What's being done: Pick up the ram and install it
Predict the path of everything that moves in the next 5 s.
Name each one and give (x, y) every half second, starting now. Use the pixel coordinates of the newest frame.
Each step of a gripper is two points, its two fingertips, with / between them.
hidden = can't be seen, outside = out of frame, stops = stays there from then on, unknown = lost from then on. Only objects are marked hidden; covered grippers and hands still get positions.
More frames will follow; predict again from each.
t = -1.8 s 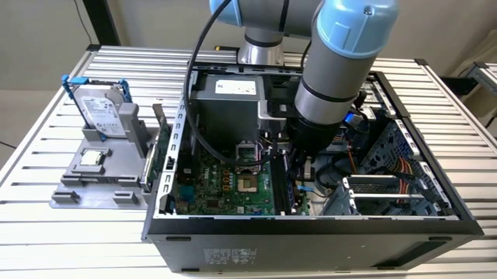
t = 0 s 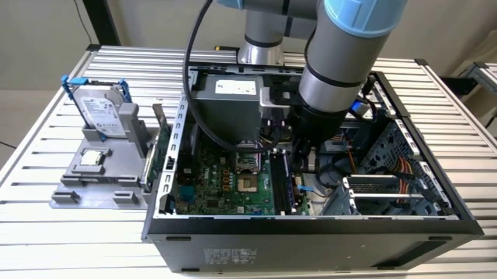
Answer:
gripper: (294, 170)/(294, 170) (294, 169)/(294, 169) (295, 168)/(295, 168) (295, 167)/(295, 167) (295, 167)/(295, 167) (295, 165)/(295, 165) (296, 164)/(296, 164) (297, 162)/(297, 162) (297, 160)/(297, 160) (298, 158)/(298, 158) (300, 154)/(300, 154)

